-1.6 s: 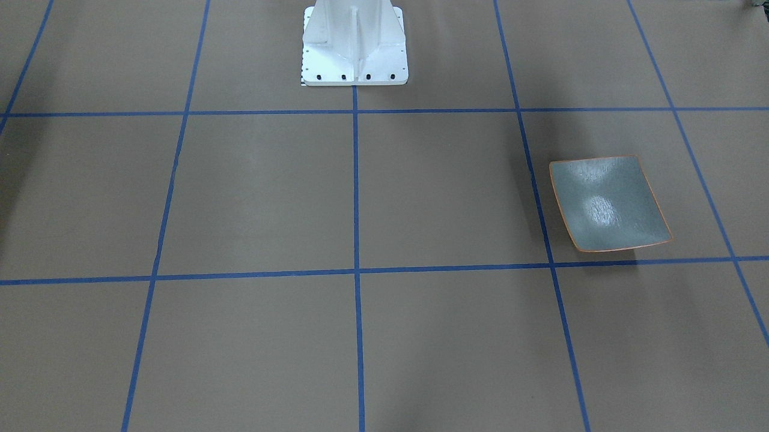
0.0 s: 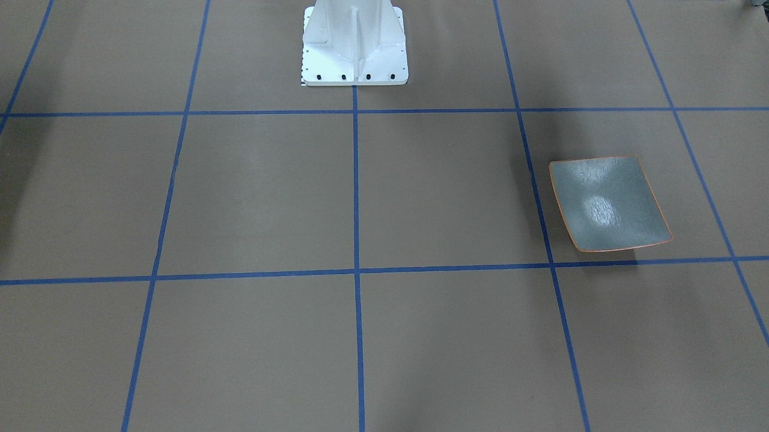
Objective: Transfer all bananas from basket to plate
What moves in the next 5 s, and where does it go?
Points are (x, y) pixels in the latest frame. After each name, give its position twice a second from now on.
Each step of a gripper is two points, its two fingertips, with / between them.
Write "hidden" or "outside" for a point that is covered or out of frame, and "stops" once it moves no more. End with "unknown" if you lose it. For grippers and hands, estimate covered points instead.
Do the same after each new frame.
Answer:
yellow banana: hidden hidden hidden hidden hidden hidden hidden hidden (34, 167) (118, 165) (203, 164)
robot's left gripper: outside outside outside outside outside outside outside outside outside/(747, 186) (703, 207)/(662, 194) (648, 216)/(607, 203)
robot's right gripper: outside outside outside outside outside outside outside outside outside (134, 232)/(112, 233) (211, 221)/(190, 222)

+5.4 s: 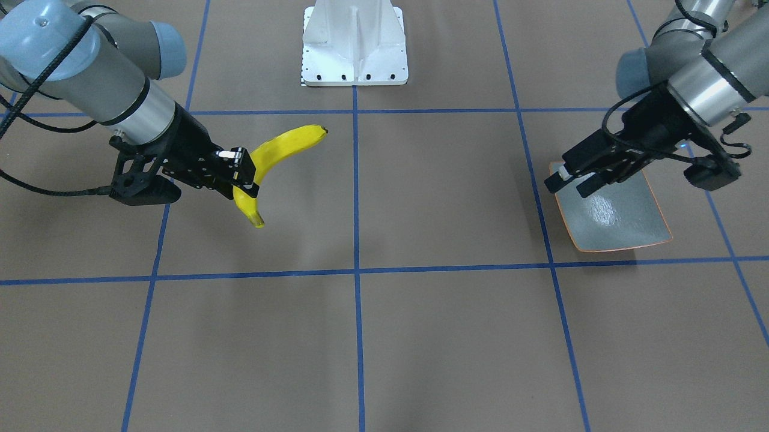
yellow banana: (270, 162) (287, 142) (303, 122) (317, 105) (319, 99) (320, 93) (321, 91) (321, 90) (321, 89) (324, 93) (333, 102)
robot's left gripper: (575, 193)/(545, 187) (474, 149)/(442, 142) (427, 115)/(392, 104) (397, 88)/(361, 72) (372, 78)/(335, 57) (362, 74)/(325, 52) (347, 69)/(310, 46) (344, 69)/(307, 46) (337, 65)/(305, 45) (327, 61)/(310, 51) (329, 62)/(313, 53)
robot's right gripper: (256, 192)/(236, 194) (290, 157)/(271, 162) (308, 140)/(289, 148) (312, 134)/(294, 144) (319, 121)/(302, 134) (321, 113)/(305, 127) (322, 110)/(306, 125) stops

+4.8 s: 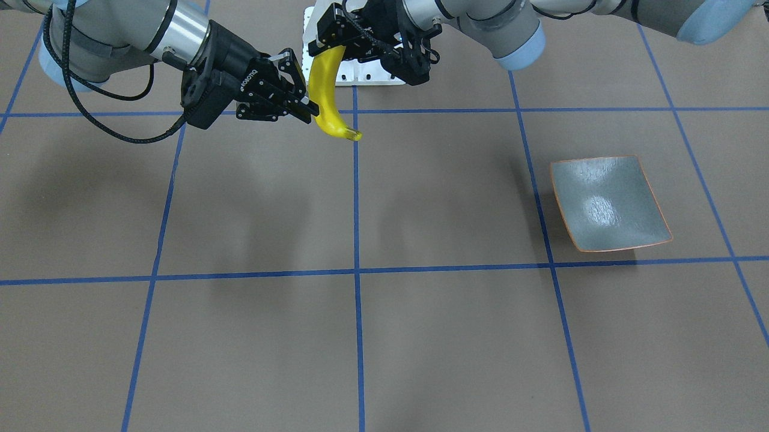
yellow banana: (327, 96) (345, 114) (388, 133) (492, 156) (578, 174) (616, 181) (616, 193) (614, 200) stops
robot's left gripper: (328, 61)/(312, 52) (333, 66)/(317, 58) (377, 105)/(362, 100) (479, 141)/(465, 136) (564, 148)/(549, 144) (618, 156)/(599, 154) (626, 164)/(607, 162) (612, 177)/(593, 175) (621, 175)/(586, 171) (638, 173)/(593, 167) (662, 182)/(612, 175)
robot's right gripper: (316, 115)/(313, 117) (320, 101)/(290, 129) (280, 119)/(245, 147) (215, 163)/(178, 184) (140, 213)/(96, 224) (93, 228)/(45, 235) (51, 233)/(1, 238) (33, 234)/outside (16, 236)/outside outside outside

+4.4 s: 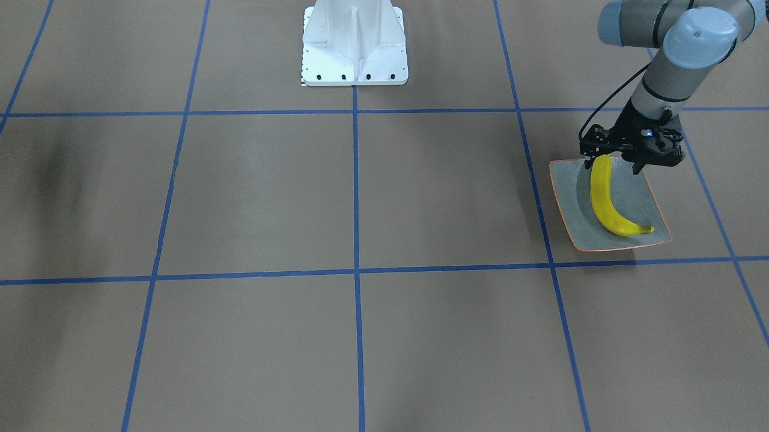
robot's left gripper: (632, 172)/(588, 167) (662, 180)/(612, 174) (658, 187)/(607, 180) (654, 189)/(603, 182) (652, 189)/(601, 182) stops

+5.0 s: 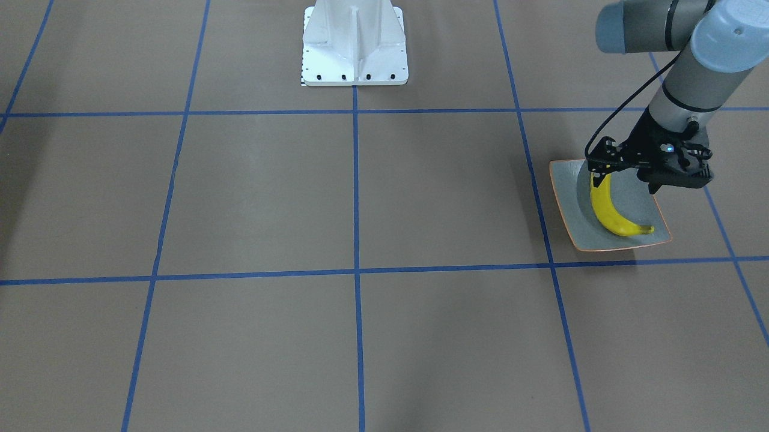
yellow banana: hidden hidden (2, 186) (78, 187) (182, 189) (275, 186) (308, 159) (327, 143) (329, 142) stops
robot's left gripper: (648, 191)/(597, 184) (647, 192)/(596, 185) (635, 204)/(584, 197) (576, 216)/(527, 209) (482, 186)/(442, 174) (416, 145)/(380, 131) (381, 123)/(345, 107) (380, 123)/(343, 107) (368, 119)/(331, 102) (359, 113)/(322, 96) (358, 111)/(321, 95)
robot's right gripper: outside outside outside (89, 254)/(66, 253) (207, 230)/(188, 229) (277, 211)/(261, 210) (318, 182)/(301, 184) (328, 161)/(312, 171) (339, 151)/(323, 167) stops

